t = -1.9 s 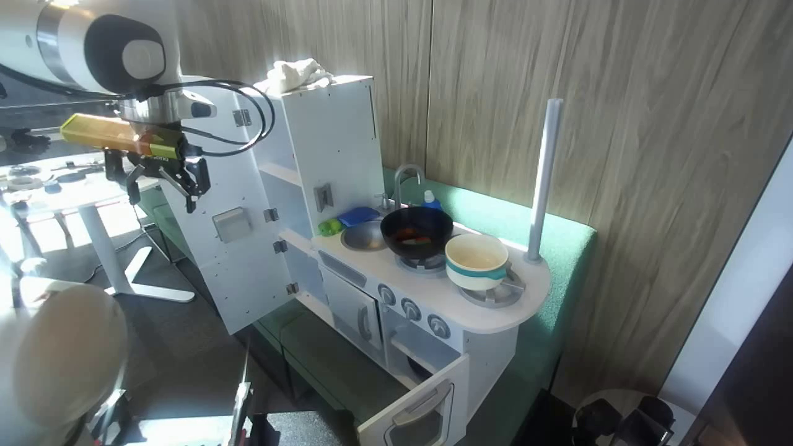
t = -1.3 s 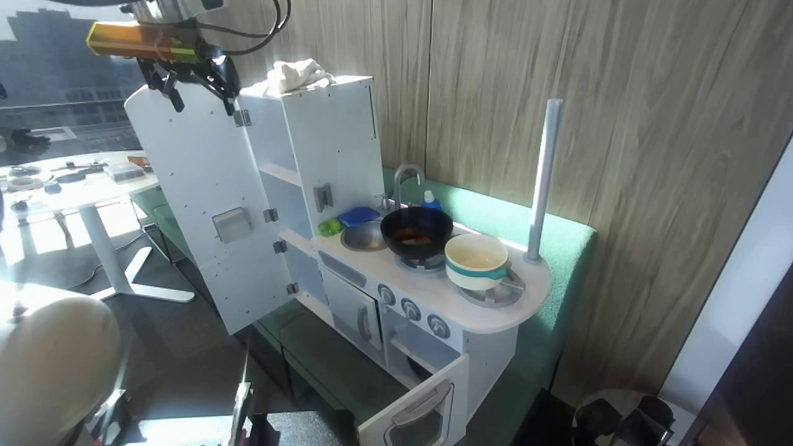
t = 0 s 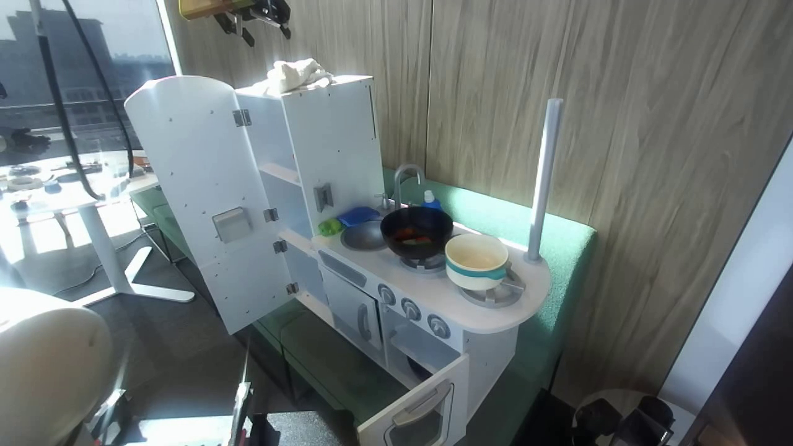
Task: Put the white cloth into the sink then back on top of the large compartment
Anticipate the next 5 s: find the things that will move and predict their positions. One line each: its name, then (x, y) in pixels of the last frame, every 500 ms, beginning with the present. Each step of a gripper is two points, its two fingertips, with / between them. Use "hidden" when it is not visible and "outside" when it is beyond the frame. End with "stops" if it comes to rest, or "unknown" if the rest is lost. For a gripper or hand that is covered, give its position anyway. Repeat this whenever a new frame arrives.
white cloth: (297, 77) (297, 77) (297, 77) (297, 77) (297, 77) (298, 76) (299, 76) (311, 68) (342, 65) (356, 107) (363, 151)
gripper: (287, 35)/(253, 43) (293, 30)/(259, 35) (310, 41)/(278, 46) (310, 56)/(280, 60) (310, 72)/(281, 77) (304, 71)/(288, 73) (299, 76)/(296, 76) (312, 49)/(310, 49) (345, 21)/(343, 21) (355, 60)/(352, 60) (370, 119)/(368, 119)

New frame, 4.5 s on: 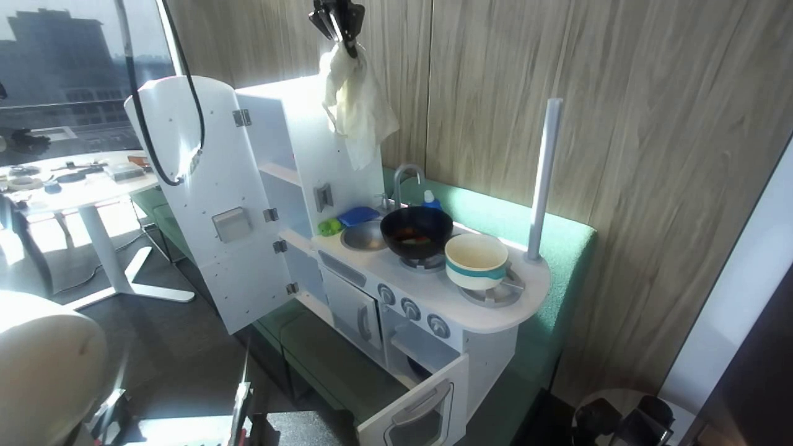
white cloth: (356, 104) (363, 148) (367, 190) (355, 216) (352, 228) (354, 231) (356, 230) (356, 232) stops
gripper: (354, 55)/(352, 55) (369, 116)/(367, 115) (367, 156)/(365, 155) (350, 189)/(348, 188) (362, 212)/(360, 210) (365, 219)/(363, 218) (370, 211)/(361, 206) (378, 221)/(363, 213) (387, 237)/(368, 226) (386, 248)/(364, 237) (384, 249)/(373, 244)

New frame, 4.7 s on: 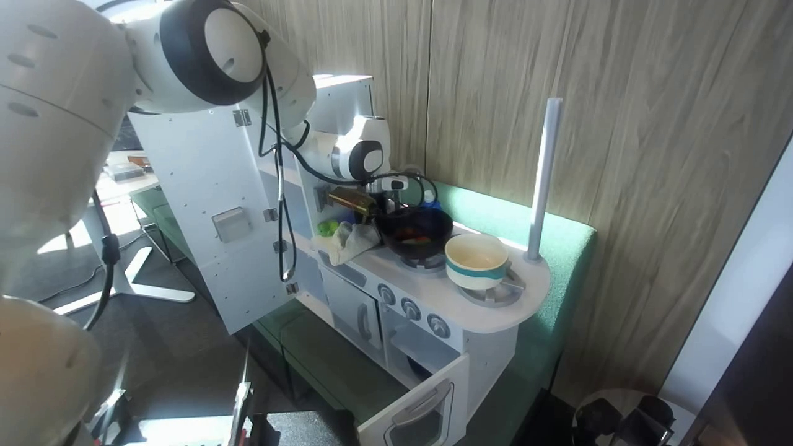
white cloth: (354, 239) (359, 237) (358, 238) (357, 239) (357, 239) (357, 239) (357, 239) (361, 234) (361, 218) (354, 199) (344, 170)
gripper: (384, 249)/(367, 241) (383, 246)/(378, 243) (379, 252)/(375, 250) (379, 252)/(374, 250) (380, 252)/(376, 250) (380, 252)/(377, 250) (383, 246)/(379, 243) (388, 228)/(384, 225) (381, 202)/(376, 198) (371, 187)/(366, 183) (367, 153)/(362, 148)

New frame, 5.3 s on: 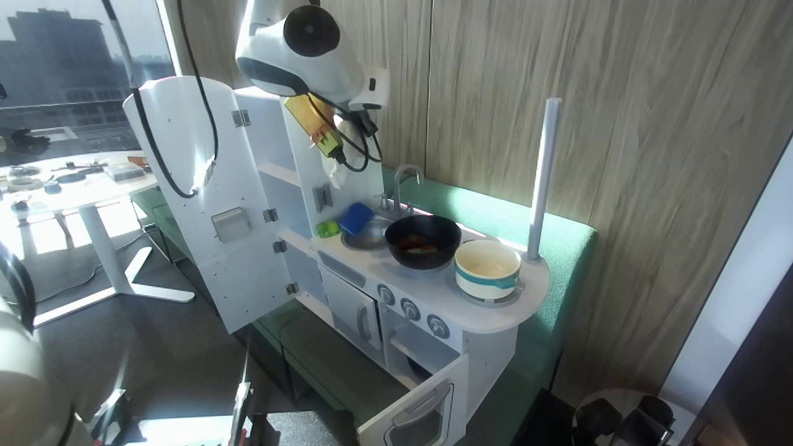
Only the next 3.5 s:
white cloth: (336, 146) (318, 100) (285, 40) (290, 42) (300, 54) (311, 66) stops
gripper: (364, 130)/(360, 125) (340, 81)/(335, 76) (303, 10)/(298, 5) (300, 20)/(295, 16) (316, 36)/(305, 28) (325, 32)/(301, 13) (347, 53)/(328, 30) (355, 126)/(344, 100)

